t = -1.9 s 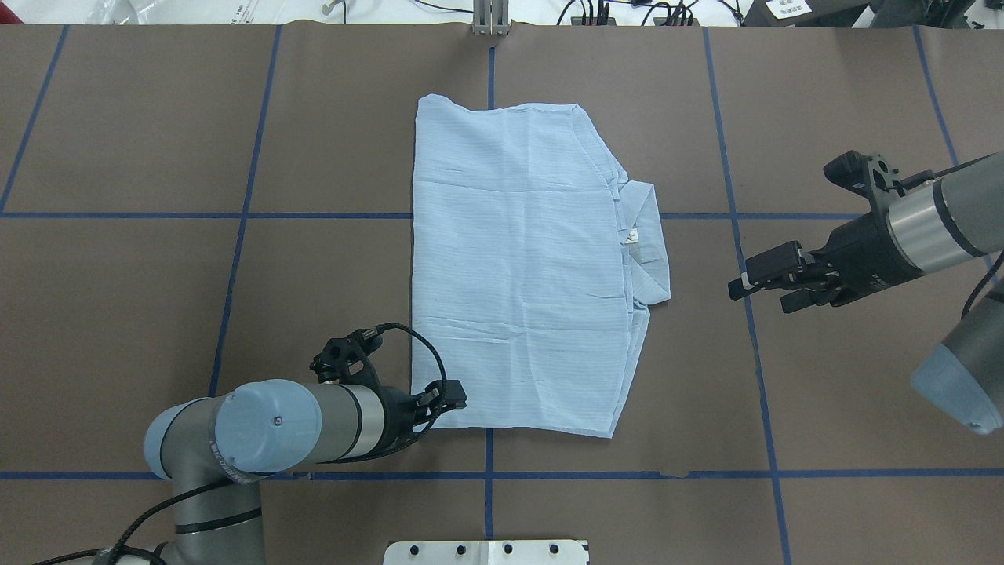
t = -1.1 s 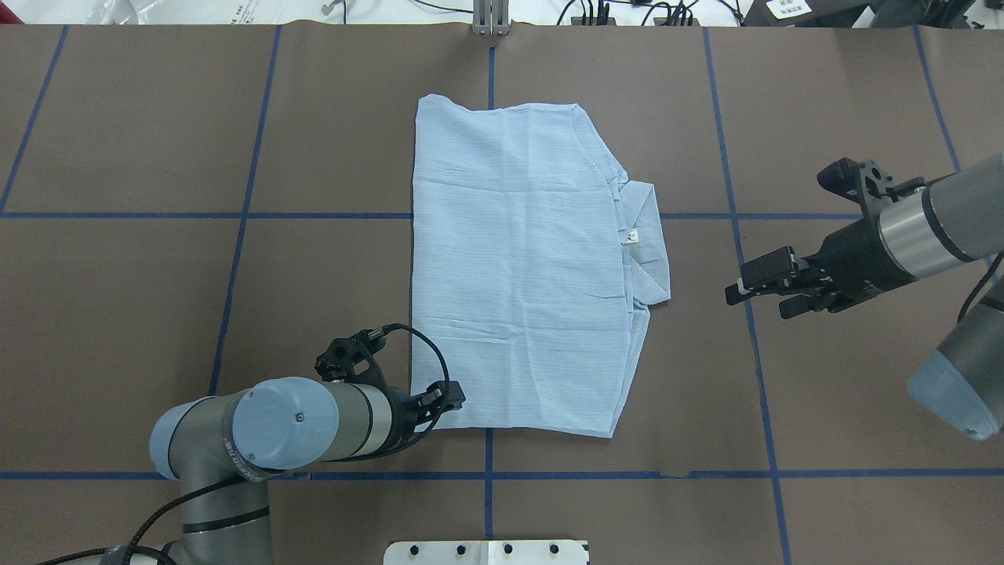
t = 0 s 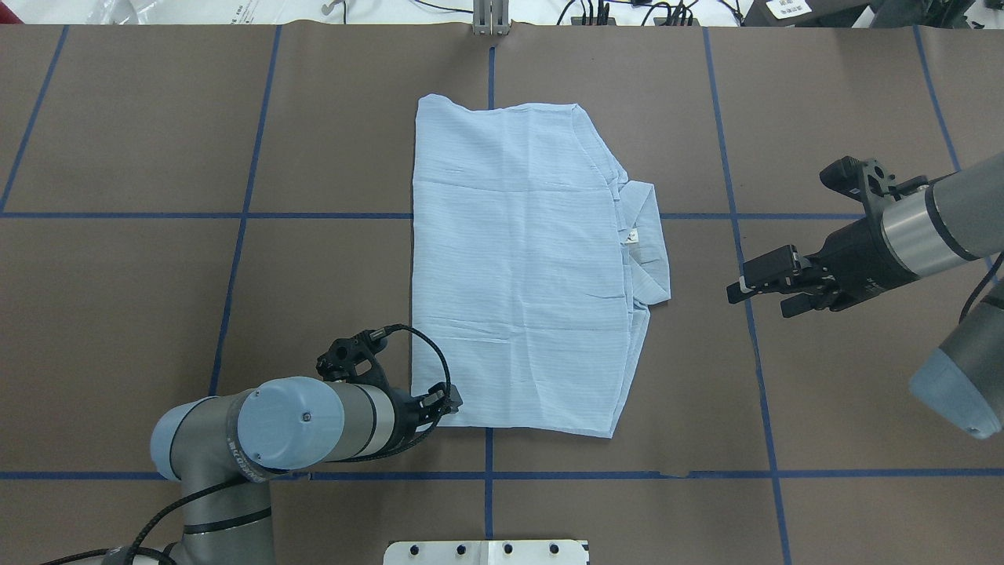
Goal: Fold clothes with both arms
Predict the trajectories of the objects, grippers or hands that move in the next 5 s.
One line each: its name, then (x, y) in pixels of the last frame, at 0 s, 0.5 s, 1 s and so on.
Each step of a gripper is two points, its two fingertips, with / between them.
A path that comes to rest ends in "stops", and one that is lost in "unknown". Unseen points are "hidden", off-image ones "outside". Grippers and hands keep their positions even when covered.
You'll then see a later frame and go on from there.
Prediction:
robot's left gripper: (411, 427)/(453, 405) (416, 426)/(452, 406) (417, 426)/(450, 408) (415, 425)/(448, 408) (426, 420)/(440, 413) (438, 414)/(439, 413) stops
robot's right gripper: (729, 297)/(779, 309) (731, 298)/(781, 311) (732, 299)/(782, 312) (733, 300)/(783, 312) (733, 299)/(783, 312) (731, 299)/(781, 312) (679, 330)/(733, 349) (615, 348)/(675, 369) (573, 392)/(632, 420) (558, 397)/(612, 430) (555, 396)/(605, 432)

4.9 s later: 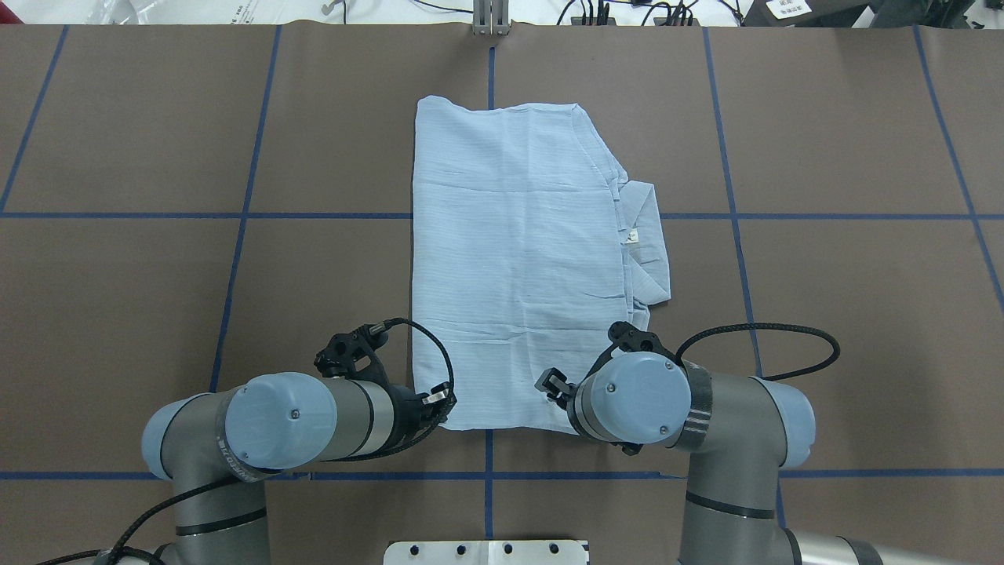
light blue shirt: (529, 268) (529, 268) (529, 268) (529, 268) (529, 268) (529, 270) (527, 280) (517, 324) (508, 360) (506, 349) (509, 325)
robot's left gripper: (440, 414)/(441, 413) (440, 415)/(441, 414) (440, 414)/(440, 414) (439, 413)/(439, 412) (438, 412)/(439, 412) (440, 413)/(440, 412) (437, 426)/(437, 425) (428, 465)/(429, 464) (409, 523)/(410, 522) (406, 472)/(407, 472) (409, 347)/(410, 347)
robot's right gripper: (556, 396)/(606, 432) (560, 396)/(609, 432) (564, 403)/(614, 439) (569, 412)/(603, 437) (582, 425)/(582, 425) (579, 414)/(580, 414) (579, 418)/(579, 419) (581, 452)/(582, 453) (583, 484)/(584, 485) (590, 402)/(591, 403) (581, 298)/(582, 299)

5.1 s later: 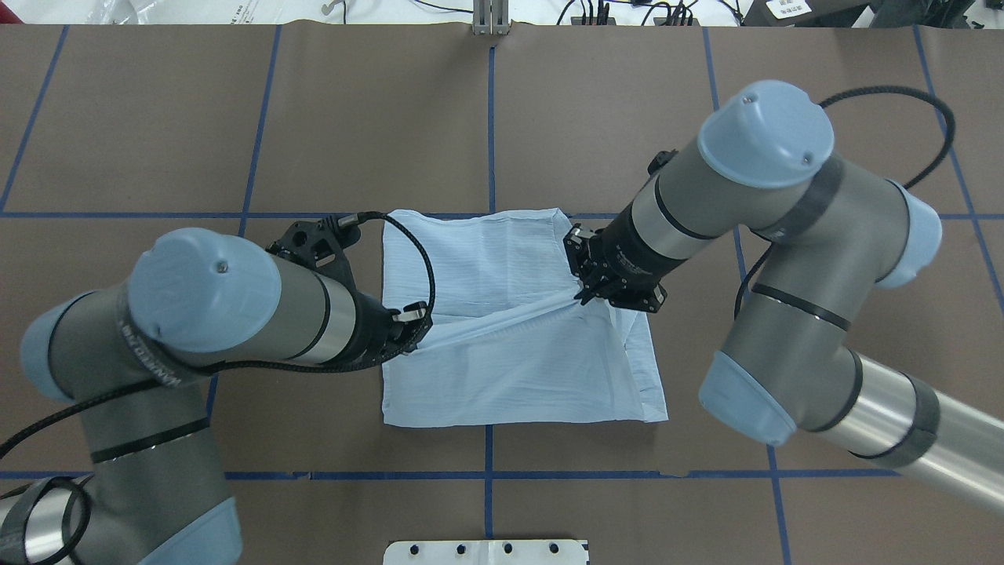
light blue shirt: (510, 323) (508, 300) (505, 287) stops
robot's left gripper: (411, 336)/(412, 335) (407, 256)/(408, 256) (413, 231)/(414, 231) (407, 215)/(407, 215) (402, 208)/(403, 207) (387, 202)/(410, 191) (326, 191)/(375, 168) (197, 188)/(253, 175) outside/(38, 187) outside outside
robot's right gripper: (580, 288)/(580, 288) (558, 206)/(558, 206) (547, 180)/(548, 181) (540, 189)/(541, 189) (536, 194)/(538, 196) (513, 168)/(554, 193) (523, 140)/(575, 167) (669, 122)/(729, 132) (883, 128)/(946, 119) outside outside

